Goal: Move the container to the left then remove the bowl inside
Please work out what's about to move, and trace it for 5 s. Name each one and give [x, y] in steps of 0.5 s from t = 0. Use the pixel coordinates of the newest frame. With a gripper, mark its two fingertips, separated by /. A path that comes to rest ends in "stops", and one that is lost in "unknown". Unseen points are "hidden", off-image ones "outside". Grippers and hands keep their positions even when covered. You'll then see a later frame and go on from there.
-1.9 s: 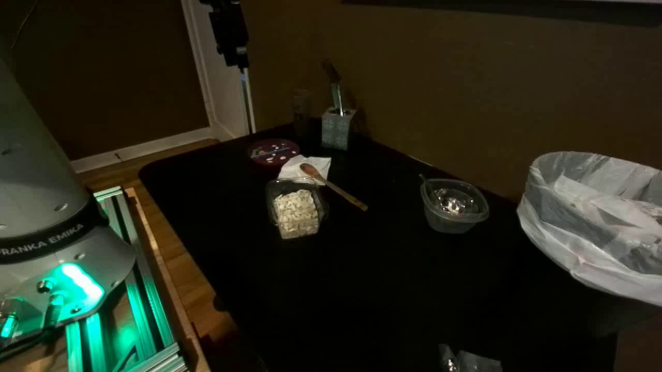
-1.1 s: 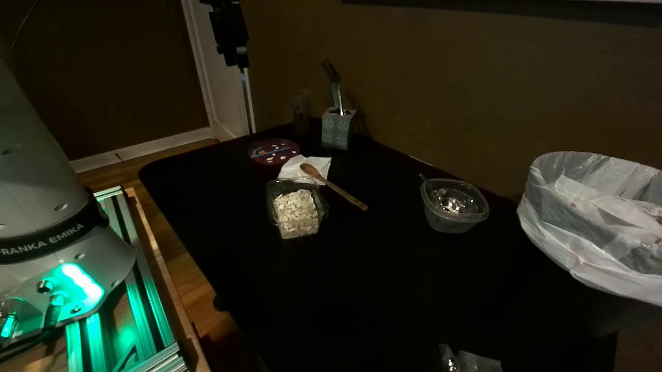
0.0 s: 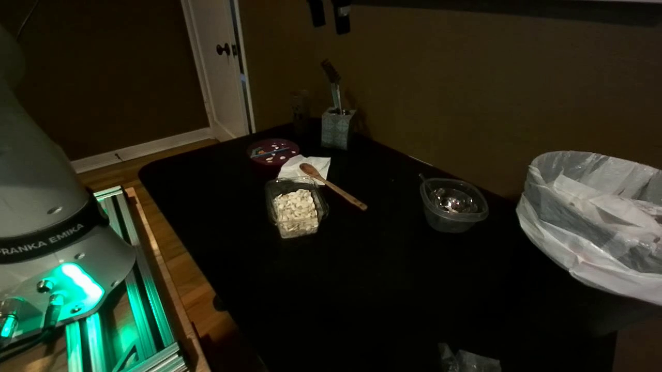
clear plastic container: [454, 206] [454, 206] [454, 206] [454, 206] [454, 206] [454, 206] [454, 206] [454, 206] [453, 207] [449, 210] [437, 207]
small metal bowl: [453, 204] [453, 204] [453, 204] [453, 204] [453, 204] [453, 204] [453, 204] [453, 204] [452, 205] [448, 208] [437, 204]
gripper: [344, 33]/[321, 27] [339, 34]/[316, 28] [341, 34]/[318, 29] [406, 56]/[380, 52] [450, 99]/[424, 87] [451, 142]/[427, 128] [447, 153]/[423, 138] [433, 179]/[410, 165] [438, 189]/[414, 177] [430, 196]/[413, 188] [420, 193]/[418, 193]

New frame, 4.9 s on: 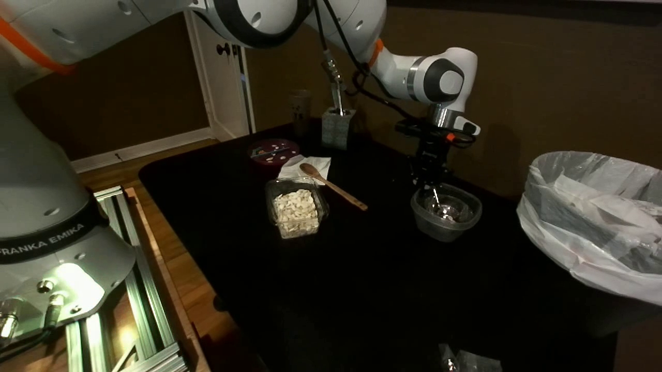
clear plastic container: [446, 213] [415, 192] [403, 184] [391, 176] [384, 172] [377, 168] stops
small metal bowl: [446, 210] [415, 191] [403, 182] [391, 173] [384, 169] [377, 166] stops
metal spoon: [438, 200] [417, 182] [412, 178] [407, 174] [400, 169] [392, 163] stops
gripper: [423, 197]/[418, 194] [397, 173]/[396, 173] [389, 167]/[388, 166] [375, 163]/[374, 163] [361, 154]/[357, 154] [379, 146]/[363, 144] [406, 143]/[386, 133] [400, 141]/[380, 129] [399, 135]/[379, 124] [396, 157]/[379, 144] [390, 160]/[374, 146]

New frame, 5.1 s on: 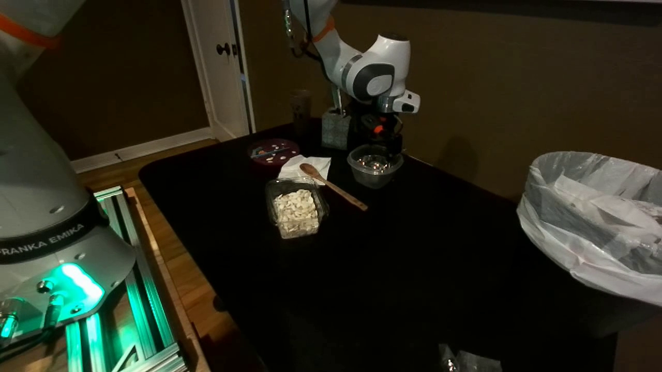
small metal bowl: [374, 164] [374, 164] [377, 165] [379, 166] [382, 167] [386, 164] [390, 157] [398, 142] [410, 134] [421, 144] [419, 161]
metal spoon: [390, 161] [390, 161] [392, 162] [395, 163] [397, 163] [404, 162] [404, 158] [408, 143] [418, 134] [425, 147] [421, 165]
gripper: [390, 160]/[374, 145] [382, 163]/[371, 147] [378, 166]/[370, 151] [381, 173]/[375, 161] [382, 165]/[381, 163] [383, 155]/[383, 154] [383, 148]/[382, 147] [388, 133]/[387, 133] [400, 125]/[399, 125] [412, 136]/[412, 136] [412, 150]/[411, 150]

